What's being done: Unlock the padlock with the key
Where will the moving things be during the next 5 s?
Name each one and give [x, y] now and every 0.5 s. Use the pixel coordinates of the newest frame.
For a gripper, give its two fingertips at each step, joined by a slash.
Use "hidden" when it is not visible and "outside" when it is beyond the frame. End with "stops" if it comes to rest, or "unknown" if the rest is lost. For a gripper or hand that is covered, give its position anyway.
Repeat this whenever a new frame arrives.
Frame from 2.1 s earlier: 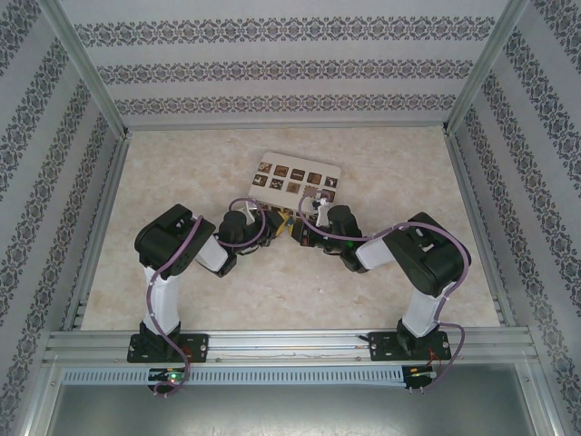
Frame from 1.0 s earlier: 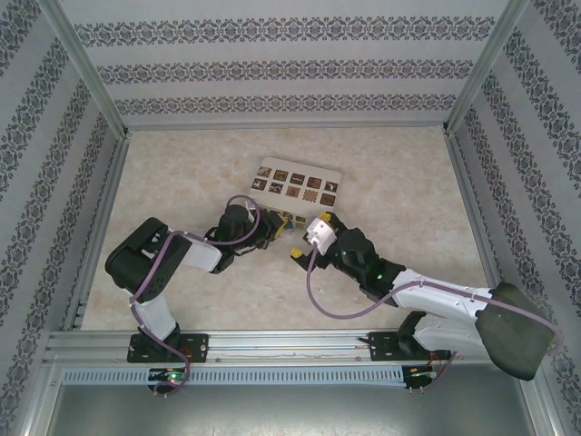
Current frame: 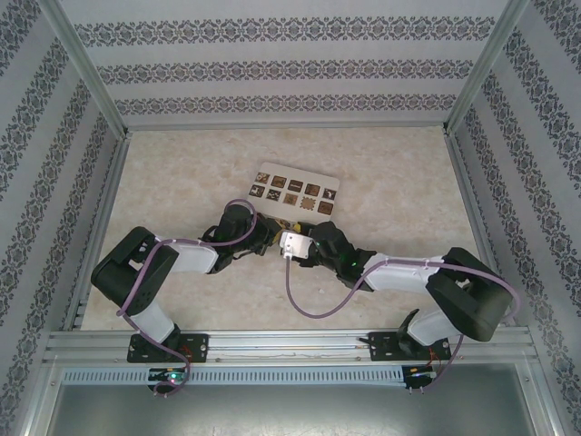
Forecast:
small blue padlock: [288, 228] [288, 228] [288, 227] hidden hidden [289, 226] [292, 232] [297, 237] [301, 241] stops
robot's left gripper: [282, 229]/[282, 229] [283, 227]/[283, 227] [283, 227]/[283, 227] [282, 226]/[282, 226] [282, 226]/[282, 226] [281, 229]/[283, 225] [274, 227]/[279, 219] [251, 205]/[262, 200] [235, 204]/[251, 200] [226, 205]/[247, 199] [225, 208]/[248, 199]
robot's right gripper: [291, 244]/[295, 229] [289, 242]/[291, 233] [289, 237]/[290, 234] [290, 234]/[290, 234] [289, 234]/[289, 234] [289, 236]/[289, 236] [294, 242]/[294, 242] [305, 247]/[305, 247] [309, 249]/[309, 249] [306, 251]/[312, 250] [307, 249]/[325, 246]

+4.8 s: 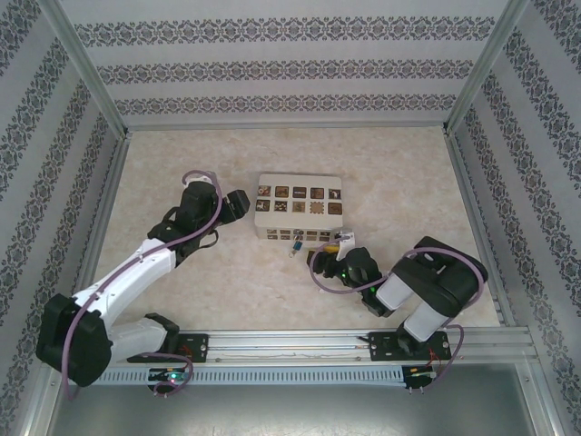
beige box with picture tiles: [298, 207] [298, 207] [294, 203] [290, 200] stops
small blue padlock: [298, 243] [298, 243] [299, 237] [300, 232] stops
small silver key: [292, 253] [292, 253] [293, 247] [295, 242] stops
robot's left gripper: [221, 206]/[243, 198] [240, 210]/[259, 201] [256, 215]/[267, 210] [257, 224]/[267, 219] [252, 225]/[265, 220] [234, 205]/[250, 201] [262, 208]/[272, 205] [280, 207]/[289, 204] [279, 212]/[288, 209] stops
robot's right gripper: [309, 250]/[325, 248] [305, 243]/[326, 241] [306, 228]/[326, 229] [301, 214]/[319, 216] [304, 216]/[322, 219] [321, 217]/[340, 220] [316, 224]/[330, 227] [307, 223]/[319, 226] [298, 223]/[309, 225] [296, 222]/[305, 224] [294, 224]/[301, 224]

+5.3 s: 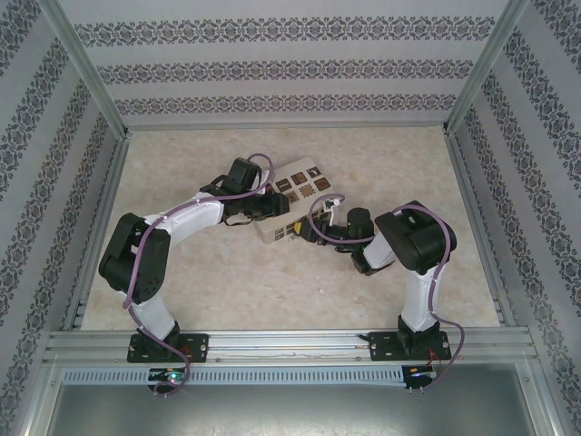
small blue padlock: [299, 229] [300, 231] [300, 232] [300, 232] [302, 231] [304, 228] [307, 225] [310, 221] [314, 218] [320, 215] [332, 217]
small silver key: [292, 238] [297, 242] [298, 243] [296, 243] [297, 240] [298, 237] [300, 233] [304, 229] [308, 226] [314, 223] [327, 225]
robot's left gripper: [280, 212]/[289, 210] [280, 213]/[289, 210] [280, 213]/[289, 210] [281, 213]/[289, 211] [282, 214]/[291, 212] [284, 214]/[292, 212] [284, 214]/[292, 212] [284, 217]/[293, 215] [286, 218]/[294, 215] [285, 218]/[294, 215] [265, 210]/[278, 207]
robot's right gripper: [295, 225]/[301, 226] [299, 226]/[302, 226] [301, 226]/[302, 226] [303, 226]/[303, 226] [305, 223]/[305, 223] [308, 220]/[308, 220] [309, 218]/[309, 218] [312, 219]/[312, 219] [317, 214]/[317, 214] [325, 210]/[325, 210] [338, 212]/[338, 212]

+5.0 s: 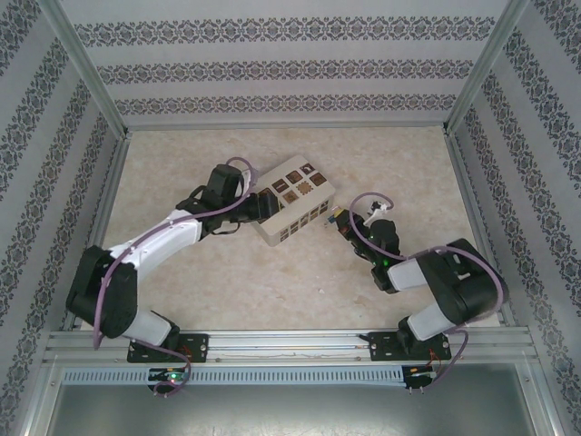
small blue padlock: [332, 217] [350, 213] [361, 213] [359, 224] [353, 233] [347, 242] [339, 260] [331, 279] [329, 291] stops
small silver key: [327, 225] [344, 221] [355, 222] [354, 234] [349, 243] [344, 253] [337, 271] [331, 290] [330, 301] stops
robot's left gripper: [265, 209]/[278, 206] [218, 195]/[243, 195] [198, 203]/[231, 213] [206, 222]/[235, 240] [217, 223]/[243, 243] stops
robot's right gripper: [338, 212]/[338, 212] [357, 208]/[357, 208] [365, 208]/[365, 208] [363, 216]/[363, 216] [360, 223]/[360, 223] [348, 235]/[348, 235] [338, 253]/[338, 253] [329, 272]/[329, 272] [328, 290]/[328, 290] [323, 286]/[330, 288] [340, 251]/[351, 253]

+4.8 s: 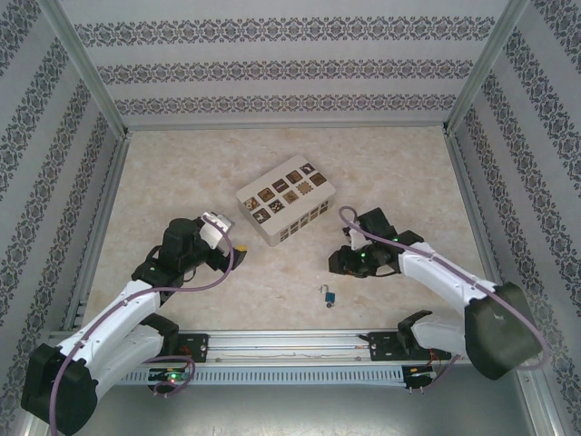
robot's left gripper: [218, 225]/[243, 247] [215, 223]/[240, 244] [212, 221]/[238, 243] [211, 221]/[238, 243] [212, 222]/[238, 243] [209, 220]/[235, 242] [194, 216]/[225, 231] [179, 213]/[212, 221] [185, 211]/[217, 217] [179, 205]/[211, 210] [170, 194]/[201, 195]
robot's right gripper: [330, 269]/[339, 271] [358, 230]/[372, 233] [380, 219]/[409, 224] [387, 220]/[418, 224] [386, 206]/[416, 208] [381, 204]/[410, 205] [376, 194]/[406, 195] stops

